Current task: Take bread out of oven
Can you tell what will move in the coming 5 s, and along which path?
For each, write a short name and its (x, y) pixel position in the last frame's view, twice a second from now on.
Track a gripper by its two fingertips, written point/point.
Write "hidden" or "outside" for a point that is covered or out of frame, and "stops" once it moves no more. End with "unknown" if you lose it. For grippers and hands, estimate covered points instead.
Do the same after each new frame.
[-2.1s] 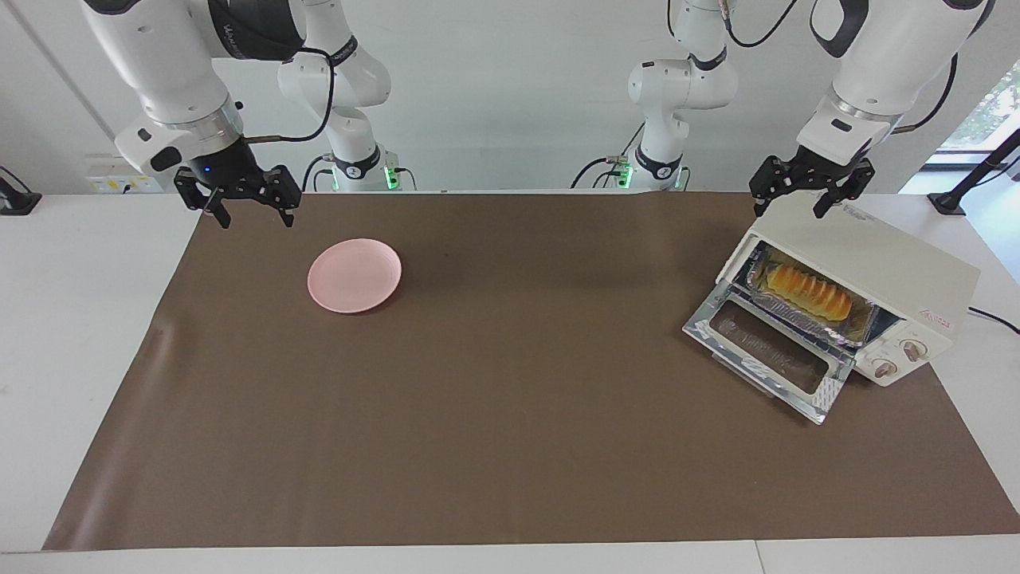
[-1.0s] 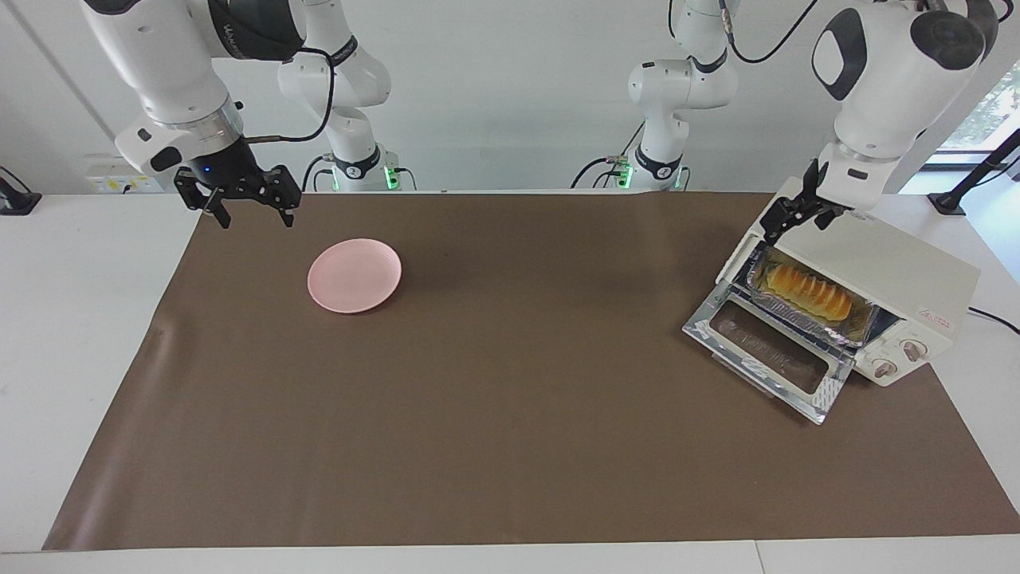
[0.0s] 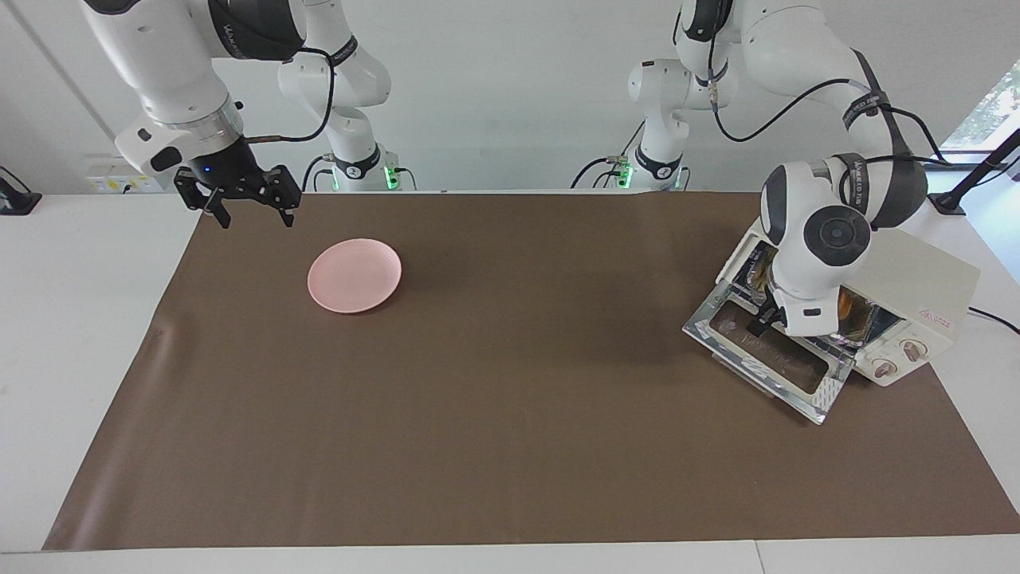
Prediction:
foil tray: (805, 297) (805, 297) (805, 297) (805, 297) (803, 301) (791, 314) (724, 347) (627, 348) (587, 336) (564, 332) (531, 316)
golden ridged bread: (808, 292) (808, 292) (808, 292) (808, 293) (806, 297) (795, 309) (727, 343) (627, 344) (588, 334) (565, 332) (536, 317)
robot's left gripper: (761, 327)/(792, 292) (763, 337)/(793, 303) (769, 342)/(799, 308) (773, 347)/(800, 316) (783, 339)/(791, 330) (786, 342)/(786, 342) (696, 374)/(696, 373) (581, 362)/(582, 361) (547, 349)/(547, 349) (526, 347)/(527, 347) (484, 319)/(484, 319)

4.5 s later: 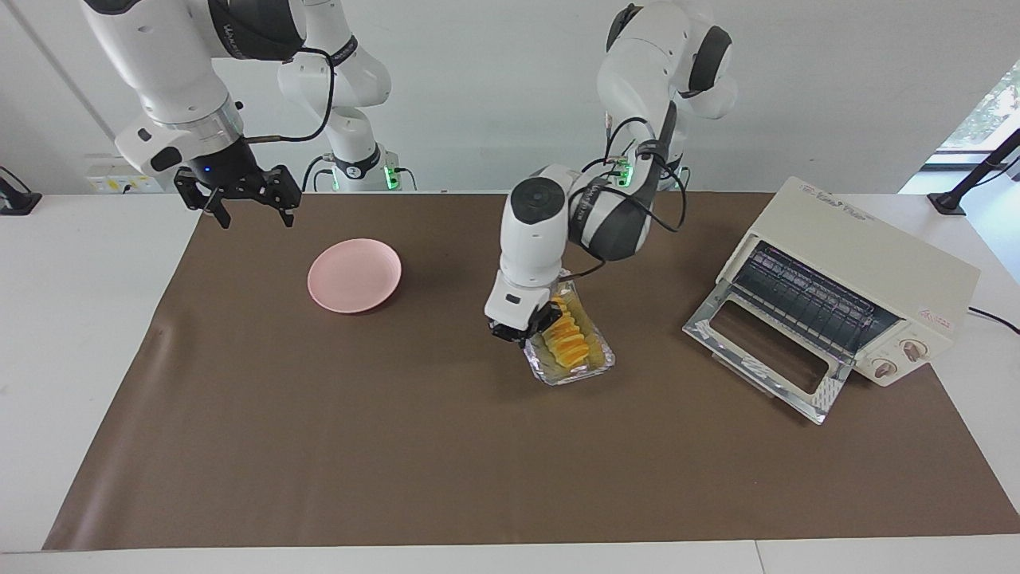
foil tray: (563, 332) (530, 315) (502, 303) (492, 303) stops
golden ridged bread: (564, 332) (535, 316) (510, 304) (500, 305) stops
robot's left gripper: (523, 346)/(524, 346) (483, 318)/(483, 318) (467, 308)/(468, 308) (457, 311)/(460, 311) (440, 316)/(476, 315) (463, 320)/(512, 315) (656, 273)/(713, 269) (763, 255)/(814, 244) (751, 223)/(805, 221) (739, 216)/(793, 216) (740, 214)/(795, 214)
robot's right gripper: (228, 223)/(287, 222) (228, 223)/(287, 222) (228, 223)/(287, 222) (228, 223)/(287, 222) (228, 223)/(287, 222) (228, 223)/(287, 222) (228, 223)/(287, 222) (227, 223)/(286, 222) (248, 226)/(305, 224) (341, 245)/(392, 240) (380, 268)/(426, 265)

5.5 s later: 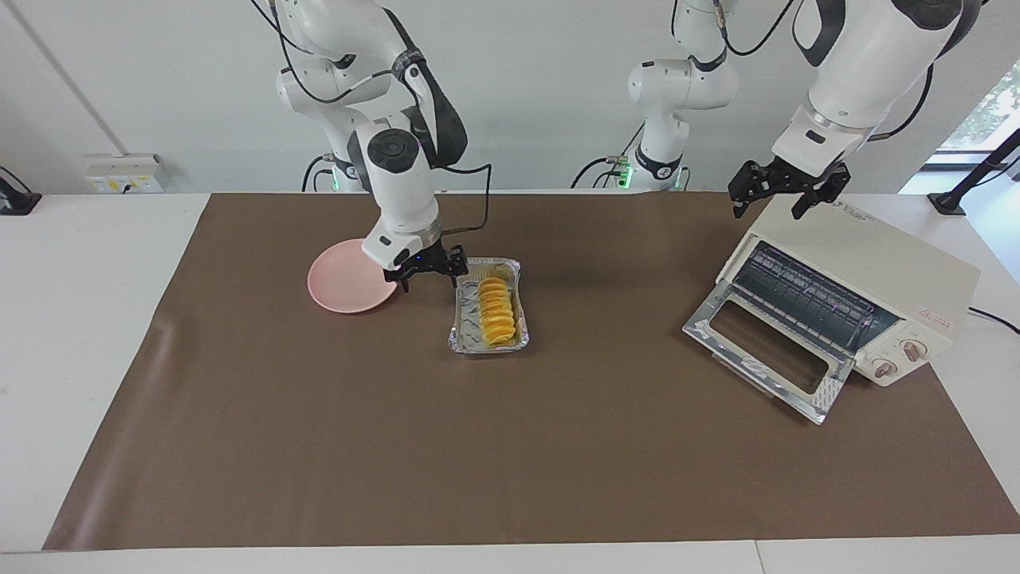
foil tray: (488, 308) (488, 308) (488, 308) (484, 309) (456, 320) (401, 334) (346, 348) (327, 354) stops
golden ridged bread: (496, 309) (496, 309) (496, 309) (492, 311) (465, 322) (413, 336) (361, 351) (342, 357) stops
robot's right gripper: (409, 290)/(453, 285) (427, 304)/(470, 302) (439, 308)/(471, 307) (458, 309)/(459, 309) (423, 320)/(423, 320) (331, 341)/(332, 341) (300, 350)/(300, 350) (300, 352)/(304, 352) (281, 354)/(319, 351) (298, 355)/(343, 348) (312, 350)/(355, 344)

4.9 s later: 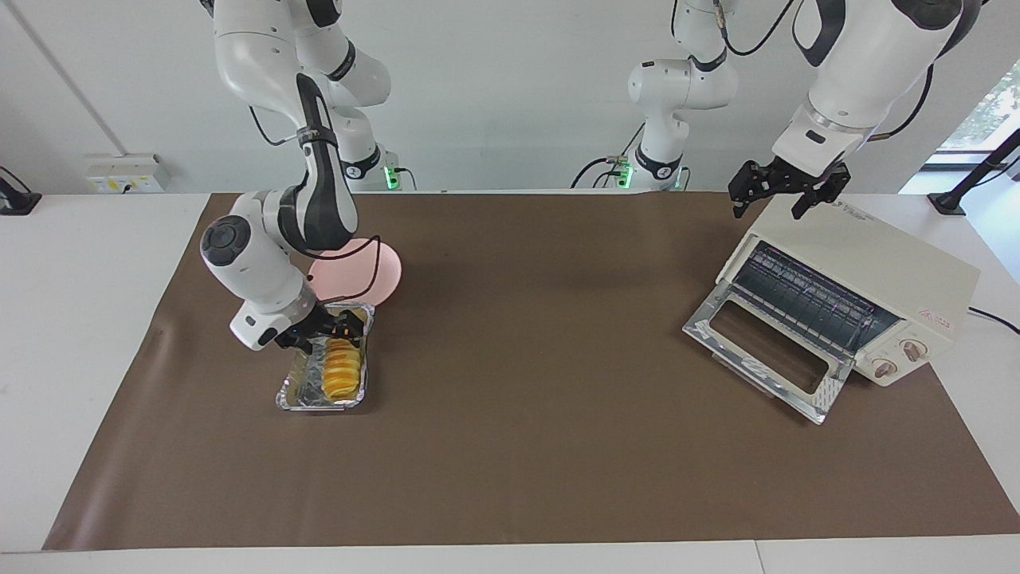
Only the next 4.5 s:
golden ridged bread: (341, 360) (341, 360) (339, 362) (331, 320) (333, 264) (346, 255) (353, 267) (361, 273) stops
robot's right gripper: (311, 351)/(355, 344) (323, 350)/(350, 346) (334, 349)/(339, 349) (323, 314)/(327, 313) (330, 241)/(334, 241) (344, 240)/(347, 240) (349, 260)/(352, 260) (351, 263)/(361, 262) (307, 260)/(350, 259) (254, 230)/(309, 228)

